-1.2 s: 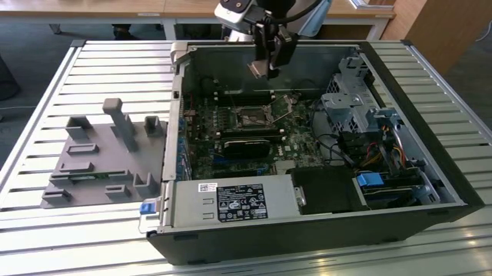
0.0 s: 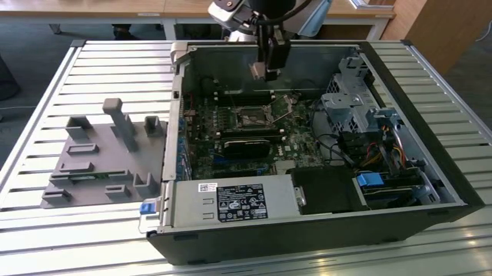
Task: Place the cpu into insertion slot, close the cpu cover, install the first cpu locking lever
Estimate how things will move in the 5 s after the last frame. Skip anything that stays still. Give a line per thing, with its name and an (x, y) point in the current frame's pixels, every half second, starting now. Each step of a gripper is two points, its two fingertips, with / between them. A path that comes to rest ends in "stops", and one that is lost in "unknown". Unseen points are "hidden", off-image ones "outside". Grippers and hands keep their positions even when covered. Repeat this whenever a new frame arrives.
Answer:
silver square CPU: (263, 70) (263, 72) (263, 74) (262, 77) (262, 80) (261, 82) (261, 83) (261, 85) (261, 86) stops
gripper: (269, 86)/(263, 70) (268, 87)/(264, 72) (268, 90)/(263, 75) (267, 93)/(263, 78) (266, 96)/(262, 80) (266, 97)/(262, 82) (266, 98)/(262, 83) (265, 99)/(261, 84) (265, 100)/(261, 85) (265, 103)/(261, 88) (264, 105)/(260, 90)

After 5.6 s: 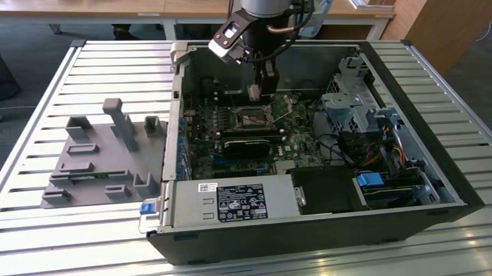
silver square CPU: (259, 92) (259, 94) (259, 97) (258, 98) (258, 100) (258, 102) (258, 103) (257, 104) (256, 105) stops
gripper: (263, 106)/(260, 91) (263, 109)/(259, 94) (262, 111)/(259, 96) (261, 113)/(258, 98) (261, 114)/(258, 100) (261, 116)/(257, 102) (260, 117)/(257, 103) (259, 117)/(256, 103) (258, 118)/(255, 104) stops

